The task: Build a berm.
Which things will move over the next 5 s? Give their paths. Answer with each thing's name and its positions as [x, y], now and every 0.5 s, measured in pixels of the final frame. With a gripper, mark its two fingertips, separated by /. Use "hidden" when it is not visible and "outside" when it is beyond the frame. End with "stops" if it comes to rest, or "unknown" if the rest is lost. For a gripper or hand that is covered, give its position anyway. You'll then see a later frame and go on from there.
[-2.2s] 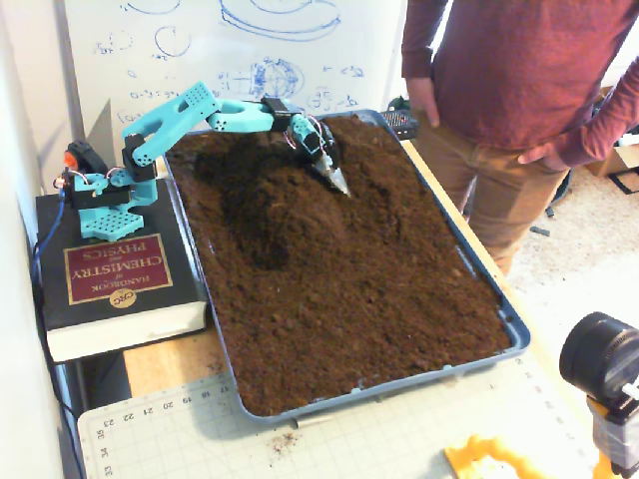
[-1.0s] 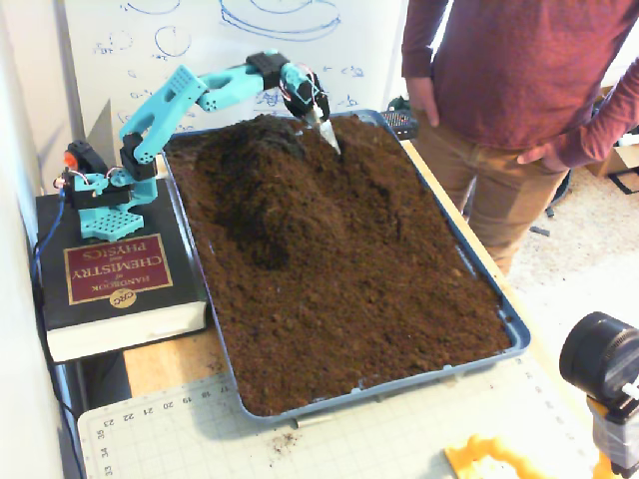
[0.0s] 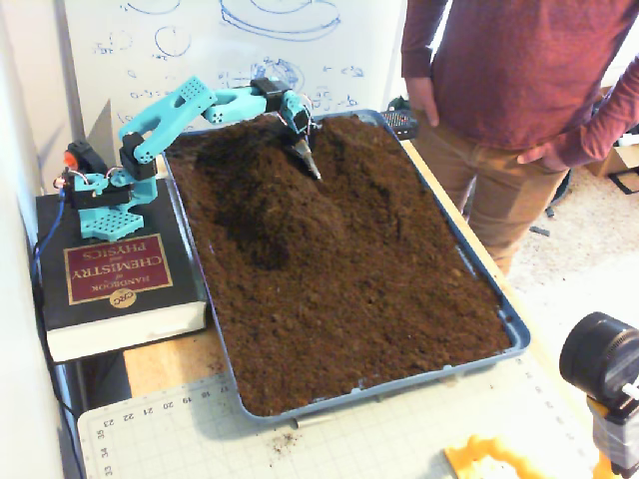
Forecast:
metal trowel: [307, 158] [314, 153] [365, 171] [372, 242] [356, 239] [341, 237] [332, 236] [341, 219] [339, 215] [325, 206] [284, 199]
robot gripper: [299, 149]/[308, 145] [305, 143]/[316, 139] [349, 161]/[366, 156] [355, 231]/[372, 222] [341, 230]/[358, 226] [328, 229]/[345, 230] [319, 226]/[336, 229] [329, 210]/[348, 212] [327, 207]/[344, 208] [315, 196]/[330, 200] [276, 188]/[290, 190]

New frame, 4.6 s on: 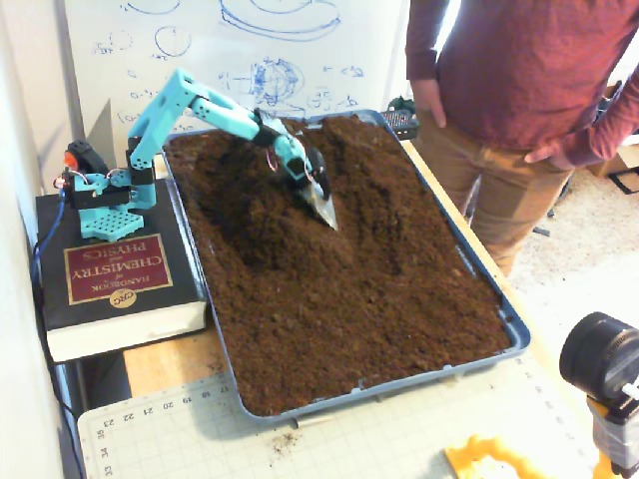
metal trowel: [321, 204] [275, 198] [229, 192] [183, 186] [194, 185] [205, 185] [216, 185] [229, 175] [228, 171] [224, 170] [221, 192]
robot gripper: [312, 194]/[326, 198] [267, 187]/[281, 189] [222, 180]/[235, 180] [178, 174]/[190, 171] [188, 174]/[199, 171] [198, 174]/[209, 171] [208, 175]/[219, 171] [221, 166]/[232, 161] [219, 162]/[230, 155] [213, 159]/[225, 148] [210, 180]/[223, 170]

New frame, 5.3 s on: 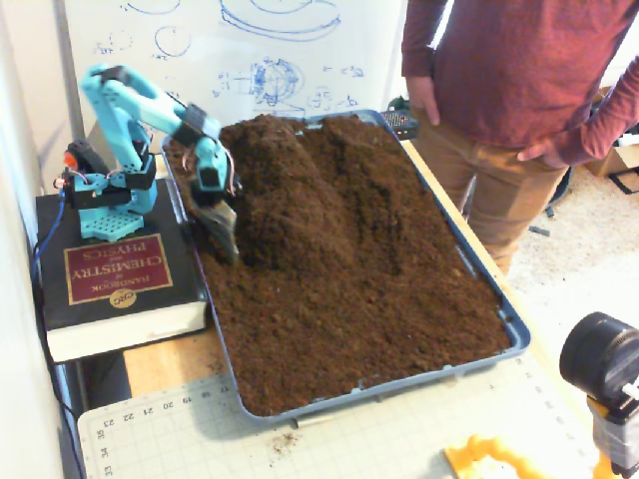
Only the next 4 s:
metal trowel: [220, 228] [246, 224] [258, 189] [271, 154] [248, 158] [228, 165] [218, 183] [208, 201] [202, 212]
robot gripper: [210, 216]/[226, 209] [236, 213]/[250, 206] [247, 179]/[264, 176] [258, 146]/[278, 146] [235, 150]/[252, 148] [215, 156]/[230, 154] [205, 174]/[221, 172] [195, 191]/[211, 191] [190, 202]/[206, 202]

